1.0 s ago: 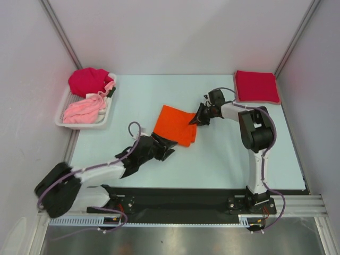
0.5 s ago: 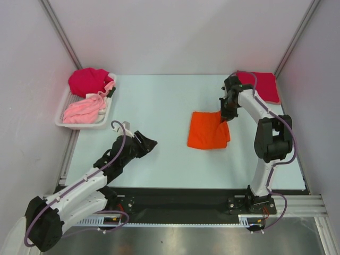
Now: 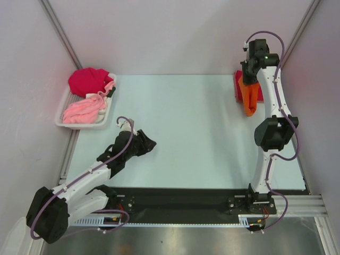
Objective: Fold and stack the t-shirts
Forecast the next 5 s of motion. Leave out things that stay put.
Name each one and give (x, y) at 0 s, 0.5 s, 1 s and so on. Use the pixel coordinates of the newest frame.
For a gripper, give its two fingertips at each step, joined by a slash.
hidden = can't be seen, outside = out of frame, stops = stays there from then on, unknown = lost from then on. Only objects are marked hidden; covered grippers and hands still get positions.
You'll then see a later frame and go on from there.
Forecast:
folded orange t-shirt: (249, 95) (241, 91) (233, 87) (237, 82) (246, 81) (248, 81) (252, 80) (253, 79) (255, 81) stops
robot's left gripper: (148, 145)/(155, 143) (150, 145)/(156, 143) (151, 147)/(157, 144) (152, 149)/(158, 147) (154, 149)/(160, 147) (156, 151)/(162, 149) (159, 151)/(165, 149) (164, 151)/(170, 149) (164, 149)/(170, 148) (162, 142)/(169, 139) (151, 152)/(154, 147)
robot's right gripper: (248, 85)/(248, 85) (245, 84)/(245, 84) (239, 77)/(239, 77) (243, 72)/(243, 72) (254, 70)/(254, 70) (258, 70)/(258, 70) (267, 69)/(267, 69) (266, 68)/(266, 68) (270, 69)/(281, 68) (226, 72)/(243, 72) (208, 131)/(217, 138)

